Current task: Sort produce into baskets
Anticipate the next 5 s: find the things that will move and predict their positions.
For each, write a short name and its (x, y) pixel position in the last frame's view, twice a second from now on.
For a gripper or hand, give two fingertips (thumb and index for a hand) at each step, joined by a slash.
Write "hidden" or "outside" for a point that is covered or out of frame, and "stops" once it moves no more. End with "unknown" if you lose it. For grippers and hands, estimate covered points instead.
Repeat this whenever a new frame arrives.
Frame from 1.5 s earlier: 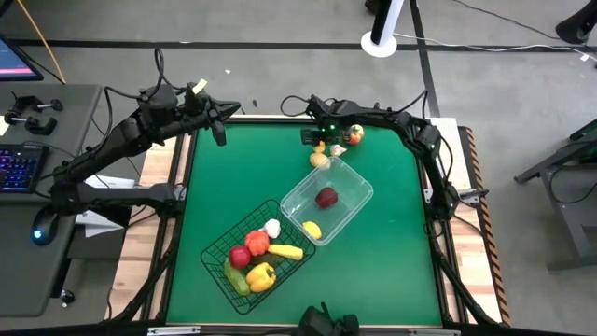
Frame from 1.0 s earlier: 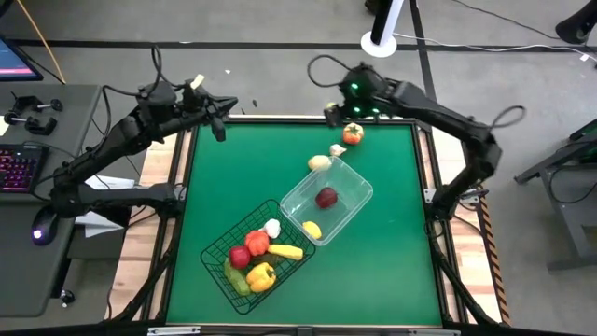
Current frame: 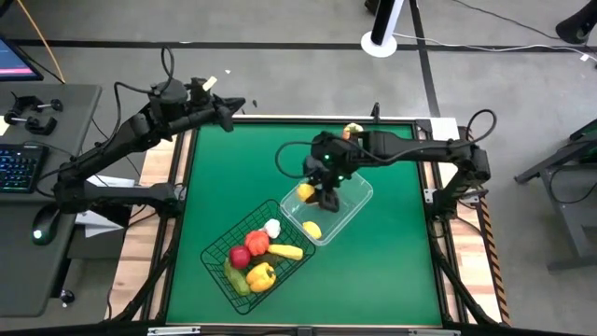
small yellow lemon: (306, 192) (320, 196) (335, 200) (346, 203) stops
red-yellow apple: (353, 134) (353, 134) (353, 134) (353, 134) (353, 134) (353, 134) (353, 134) (350, 137) (351, 137) (354, 130) (344, 161)
robot's right gripper: (306, 200)/(305, 189) (339, 194)/(342, 185) (342, 195)/(348, 187) (329, 155)/(341, 138) (353, 87)/(375, 77) (344, 118)/(362, 118) (342, 129)/(360, 127) (341, 134)/(356, 131) (350, 133)/(353, 132) (352, 128)/(352, 128) (346, 146)/(346, 146)

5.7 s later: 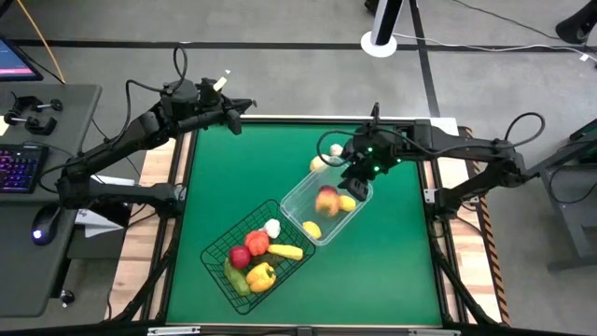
red-yellow apple: (327, 203) (326, 220) (326, 220) (326, 220) (326, 220) (326, 220) (326, 220) hidden (326, 220) stops
white garlic bulb: (337, 150) (337, 150) (337, 150) (337, 150) (336, 147) (334, 140) (325, 145) (299, 207) (282, 253) (278, 266) (279, 267)
robot's left gripper: (251, 102)/(251, 102) (251, 102)/(251, 102) (251, 106)/(251, 106) (250, 109)/(250, 109) (245, 120)/(245, 120) (245, 121)/(245, 121) (253, 128)/(253, 128) (281, 151)/(281, 151) (282, 149)/(282, 149) (276, 126)/(279, 129) (295, 138)/(300, 151)
robot's right gripper: (338, 186)/(341, 178) (339, 130)/(354, 125) (333, 137)/(344, 146) (331, 142)/(341, 153) (327, 146)/(337, 157) (332, 126)/(336, 129) (328, 125)/(331, 124) (295, 226)/(295, 219) (278, 247)/(277, 227) (299, 174)/(308, 156) (329, 152)/(344, 141)

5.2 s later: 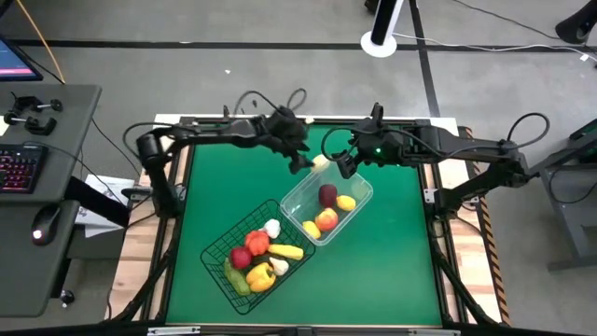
pale yellow pear: (320, 163) (319, 163) (319, 163) (307, 146) (296, 153) (304, 176) (322, 194) (318, 210) (315, 216) stops
robot's left gripper: (307, 150)/(312, 164) (318, 153)/(325, 168) (317, 158)/(323, 171) (311, 154)/(314, 163) (292, 138)/(295, 148) (303, 176)/(303, 186) (326, 190)/(325, 203) (318, 173)/(317, 193) (275, 161)/(275, 170) (249, 172)/(249, 172) (247, 180)/(247, 180)
robot's right gripper: (332, 155)/(347, 143) (333, 155)/(348, 143) (333, 155)/(348, 143) (333, 155)/(348, 143) (340, 176)/(352, 160) (361, 190)/(376, 174) (360, 174)/(377, 162) (361, 169)/(378, 159) (362, 162)/(375, 153) (359, 158)/(359, 158) (373, 188)/(373, 188)

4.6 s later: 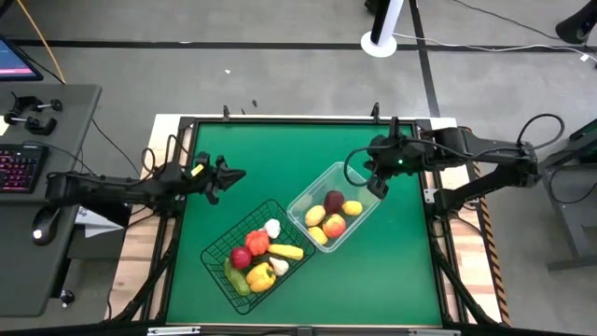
robot's left gripper: (247, 173)/(247, 173) (247, 180)/(247, 180) (247, 181)/(247, 181) (238, 179)/(237, 179) (236, 184)/(236, 184) (236, 184)/(236, 184) (235, 185)/(235, 185) (235, 186)/(235, 186) (235, 193)/(235, 193) stops
robot's right gripper: (363, 165)/(364, 164) (377, 192)/(377, 192) (365, 178)/(365, 178) (378, 190)/(378, 190) (376, 198)/(376, 198) stops

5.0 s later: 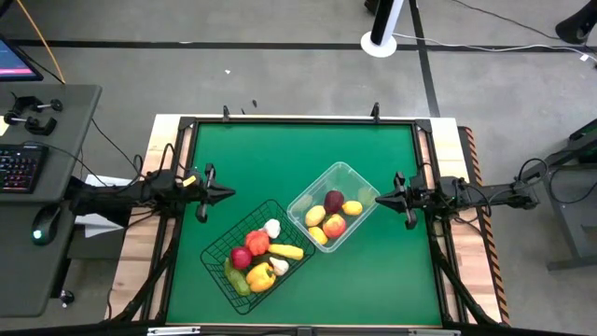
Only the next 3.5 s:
human hand: outside (0, 259)/(7, 253) (5, 252)/(13, 245) (14, 242)/(23, 231) (23, 231)/(34, 217) (27, 227)/(38, 212) stops

